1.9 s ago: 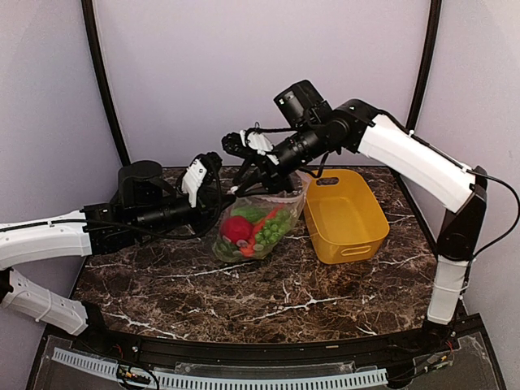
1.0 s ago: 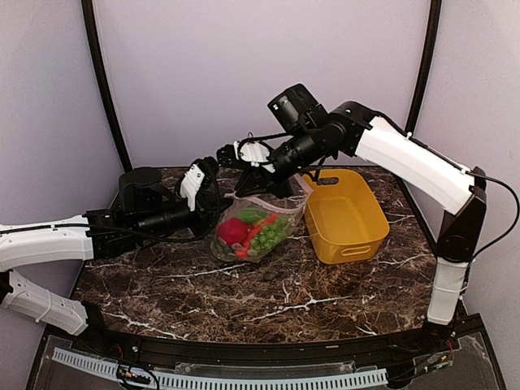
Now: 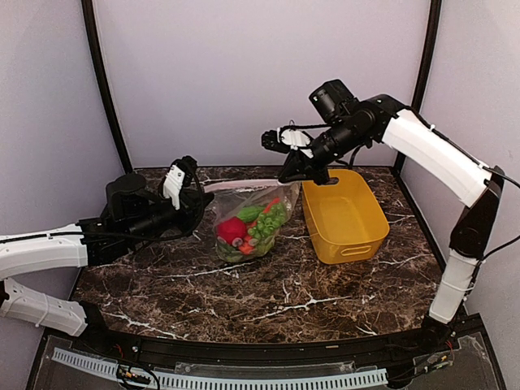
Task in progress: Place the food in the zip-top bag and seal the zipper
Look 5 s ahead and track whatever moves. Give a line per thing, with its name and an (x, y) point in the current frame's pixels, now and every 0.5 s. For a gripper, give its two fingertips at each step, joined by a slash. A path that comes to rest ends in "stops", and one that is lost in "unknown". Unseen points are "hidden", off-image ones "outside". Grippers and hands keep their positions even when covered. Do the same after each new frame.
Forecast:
clear zip-top bag of toy food: (249, 218) (250, 216) (250, 214) (250, 207) (241, 198) (234, 235) (230, 279) stops
robot's left gripper: (211, 195)/(212, 195) (208, 194)/(208, 194) (206, 194)/(206, 194) (206, 191)/(206, 191) (199, 170)/(199, 170) (172, 196)/(187, 207) (157, 169)/(179, 178) (189, 222)/(202, 237) (170, 268)/(193, 273) (169, 310)/(187, 307) (183, 308)/(195, 304)
robot's right gripper: (282, 179)/(282, 178) (298, 173)/(298, 171) (301, 174)/(302, 172) (298, 164)/(298, 162) (287, 170)/(287, 168) (281, 239)/(273, 218) (312, 181)/(311, 162) (310, 223)/(306, 206) (284, 307)/(277, 289) (281, 317)/(273, 298) (283, 318)/(276, 299)

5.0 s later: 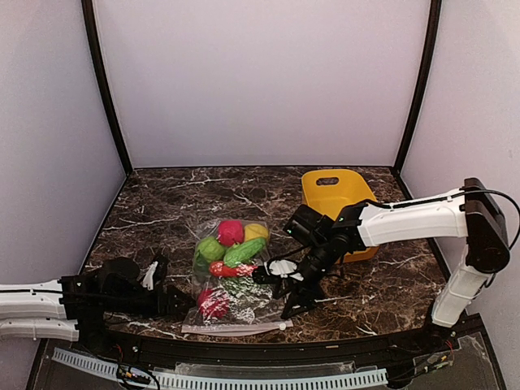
clear zip-top bag of toy food: (233, 279) (233, 279) (239, 264) (245, 250) (245, 229) (231, 212) (223, 209) (217, 208) (215, 206) (225, 231) (231, 234)
robot's left gripper: (183, 308)/(195, 304) (180, 318)/(193, 314) (201, 316)/(203, 315) (225, 247)/(225, 247) (218, 184)/(218, 183) (204, 166)/(204, 166) (201, 165)/(201, 165) (194, 165)/(194, 165) (178, 171)/(181, 163) (188, 135)/(205, 139) (262, 175)/(275, 188)
robot's right gripper: (283, 318)/(276, 299) (285, 317)/(277, 298) (285, 316)/(278, 297) (298, 273)/(291, 247) (305, 265)/(299, 240) (283, 269)/(280, 247) (260, 268)/(261, 252) (257, 254)/(258, 247) (263, 234)/(263, 234) (275, 211)/(275, 211) (287, 196)/(287, 196)

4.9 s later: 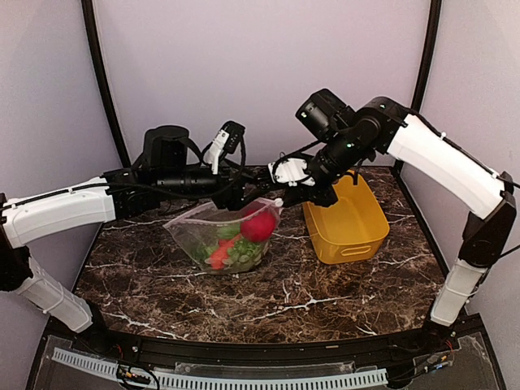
clear zip-top bag of toy food: (228, 234) (240, 236) (245, 235) (247, 234) stops
robot's left gripper: (255, 176)/(268, 188) (274, 177)/(285, 189) (286, 187)/(289, 191) (289, 183)/(292, 188) (294, 189)/(295, 190) (293, 187)/(294, 188) (293, 186)/(294, 187) (292, 184)/(293, 185) (288, 183)/(294, 189) (289, 181)/(294, 188) (294, 184)/(295, 186)
robot's right gripper: (285, 205)/(285, 205) (292, 194)/(292, 193) (295, 192)/(295, 192) (298, 193)/(298, 193) (301, 195)/(300, 192) (313, 203)/(311, 192) (301, 188)/(299, 179) (299, 189)/(297, 182) (298, 190)/(298, 189) stops

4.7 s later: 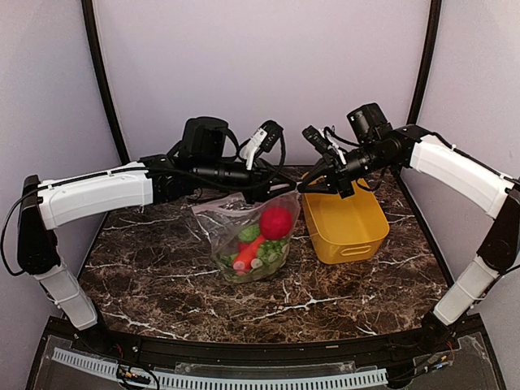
clear zip-top bag of toy food: (250, 232) (251, 232) (266, 224) (275, 219) (277, 219) (277, 219) (277, 219) (281, 219) stops
robot's left gripper: (291, 182)/(295, 186) (293, 185)/(294, 186) (277, 181)/(279, 182) (245, 185)/(246, 186) (227, 191)/(228, 192) (222, 193)/(224, 194) (221, 192)/(222, 193) (210, 205)/(221, 215) (229, 195)/(235, 202) (209, 201)/(219, 212) (227, 205)/(236, 216)
robot's right gripper: (299, 189)/(299, 189) (300, 189)/(300, 189) (316, 176)/(316, 176) (330, 169)/(330, 169) (331, 170)/(331, 169) (331, 169)/(331, 169) stops

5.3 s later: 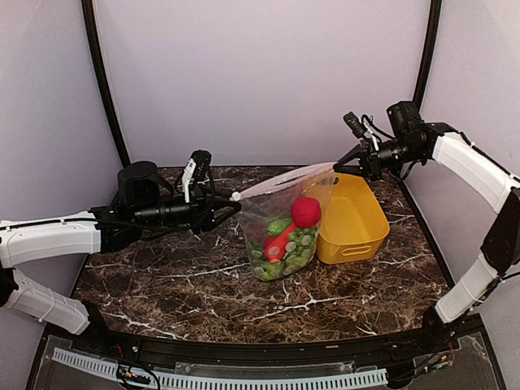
clear zip-top bag of toy food: (284, 220) (285, 220) (284, 221) (286, 225) (287, 226) (287, 227) (287, 228) (281, 227) (271, 222) (269, 219) (263, 203)
robot's left gripper: (235, 200)/(240, 207) (238, 202)/(239, 203) (242, 197)/(242, 197) (243, 200)/(243, 200) (244, 202)/(244, 202) (245, 203)/(245, 203) (244, 202)/(244, 202) (236, 199)/(236, 200) (219, 192)/(219, 192) (217, 191)/(217, 191) (220, 155)/(220, 155)
robot's right gripper: (335, 168)/(335, 168) (336, 169)/(335, 167) (285, 169)/(281, 156) (251, 194)/(247, 182) (245, 200)/(242, 190) (243, 196)/(242, 192) (243, 196)/(242, 194) (251, 195)/(251, 193) (314, 183)/(314, 181) (325, 183)/(325, 181) (302, 146)/(302, 145)

